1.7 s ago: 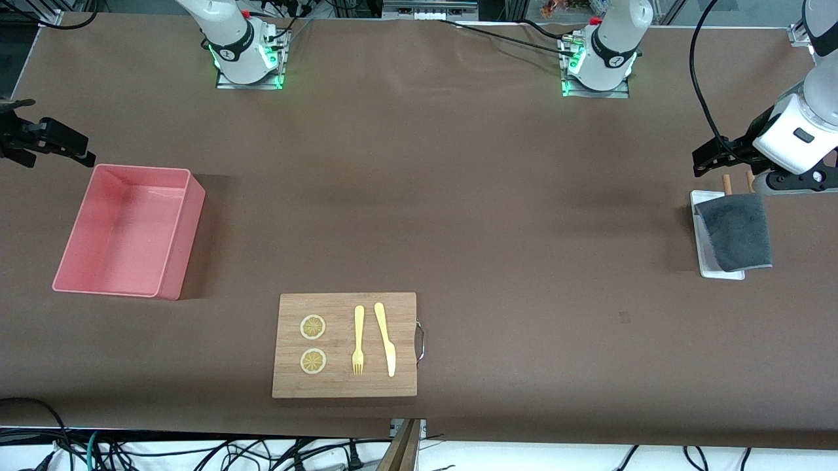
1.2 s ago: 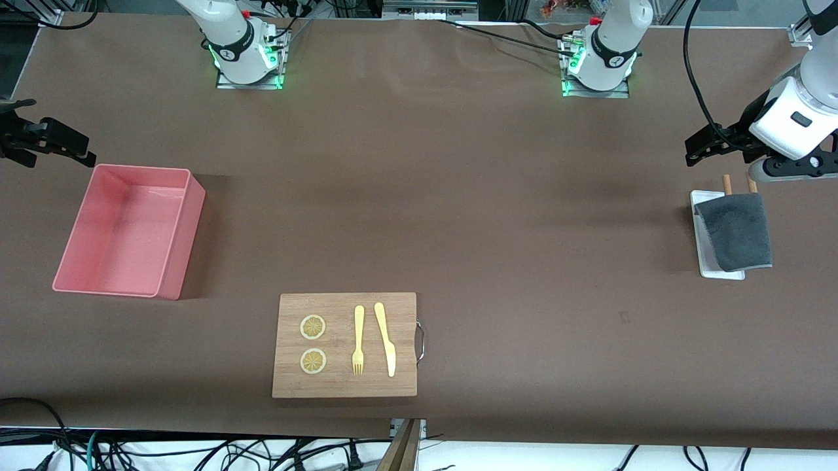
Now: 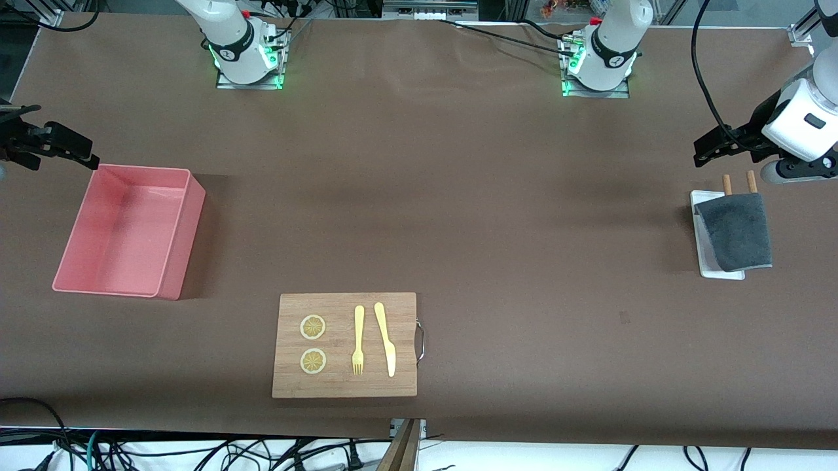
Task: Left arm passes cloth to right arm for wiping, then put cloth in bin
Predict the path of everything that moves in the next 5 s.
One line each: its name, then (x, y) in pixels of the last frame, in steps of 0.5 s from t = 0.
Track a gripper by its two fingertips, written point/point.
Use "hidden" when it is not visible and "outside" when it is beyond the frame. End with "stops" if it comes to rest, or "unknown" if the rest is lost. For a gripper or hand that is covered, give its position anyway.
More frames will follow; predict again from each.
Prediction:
robot's left gripper: (697, 161)/(750, 157) (704, 162)/(756, 158) (717, 201)/(763, 199) (751, 236)/(789, 237) (758, 231)/(784, 233) (758, 231)/(780, 233) (755, 232)/(774, 234) (755, 232)/(772, 234) (756, 233)/(769, 234) (757, 233)/(768, 235) (765, 235)/(766, 235)

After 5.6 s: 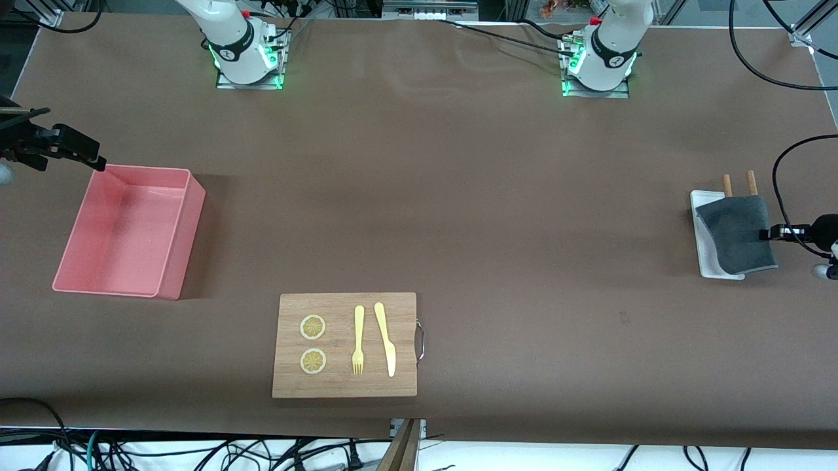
dark grey cloth: (738, 235) (705, 251) (571, 251) (442, 250) (359, 240) (329, 234) (325, 237) (329, 239) (330, 239) (325, 238) (315, 236)
robot's left gripper: (762, 235)/(763, 235) (722, 233)/(723, 233) (583, 238)/(584, 238) (440, 240)/(440, 239) (344, 221)/(344, 221) (333, 222)/(333, 221) (317, 224)/(317, 223) stops
robot's right gripper: (47, 166)/(101, 166) (47, 167)/(101, 167) (57, 170)/(111, 169) (116, 202)/(166, 200) (204, 220)/(244, 232) (247, 224)/(275, 250) (278, 214)/(300, 246) (295, 204)/(314, 237) (313, 207)/(322, 224) (318, 216)/(318, 217) (307, 222)/(307, 223)

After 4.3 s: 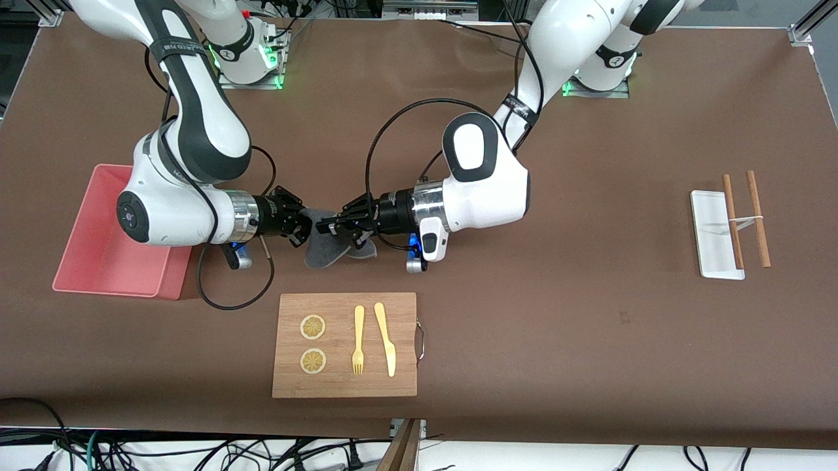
dark grey cloth: (330, 239) (319, 237) (308, 235) (305, 232) (328, 231) (335, 230) (331, 228) (314, 229) (292, 235) (275, 239) (293, 241)
robot's left gripper: (317, 226)/(317, 225) (317, 226)/(317, 225) (318, 240)/(326, 220) (354, 263)/(363, 228) (449, 253)/(467, 225) (552, 211)/(577, 191) (628, 169)/(658, 155) (655, 158)/(703, 149) (692, 177)/(746, 169) (716, 174)/(767, 166) (706, 173)/(757, 166)
robot's right gripper: (318, 215)/(319, 217) (314, 220)/(314, 220) (305, 223)/(306, 224) (299, 221)/(300, 222) (317, 212)/(318, 212) (334, 215)/(334, 215) (334, 221)/(335, 221) (277, 239)/(277, 239) (246, 241)/(246, 241) (239, 242)/(240, 242) (303, 232)/(304, 232)

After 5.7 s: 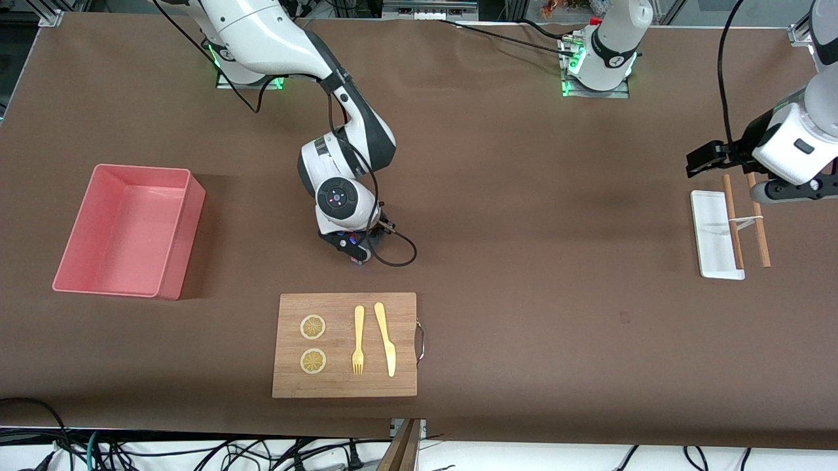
dark grey cloth: (359, 225) (333, 230) (307, 235) (251, 225) (188, 213) (129, 202) (133, 212) (138, 222) (145, 232) (149, 229) (152, 226)
robot's right gripper: (375, 220)/(376, 220) (337, 233)/(337, 233) (273, 243)/(273, 243) (231, 239)/(232, 239) (176, 202)/(177, 202) (100, 192)/(101, 192) (80, 207)/(81, 207) (103, 213)/(104, 213) (124, 222)/(125, 222) (142, 233)/(150, 231) (104, 236)/(140, 230)

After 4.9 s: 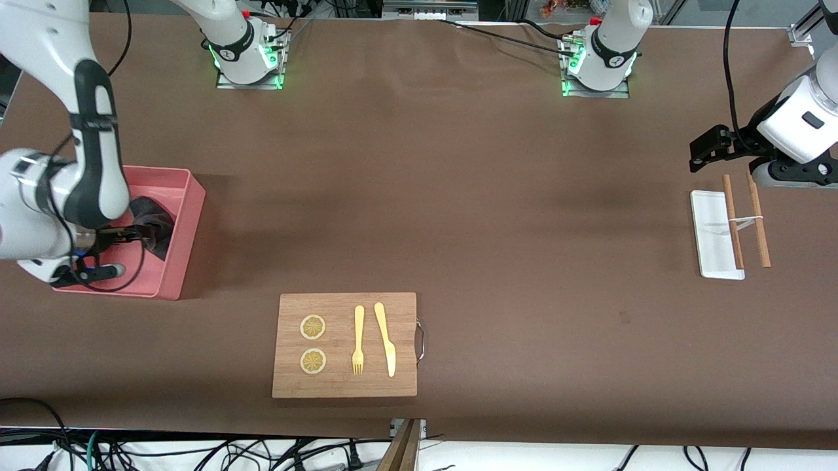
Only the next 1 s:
robot's right gripper: (116, 240)/(145, 235) (98, 215)/(140, 213) (98, 173)/(145, 172)

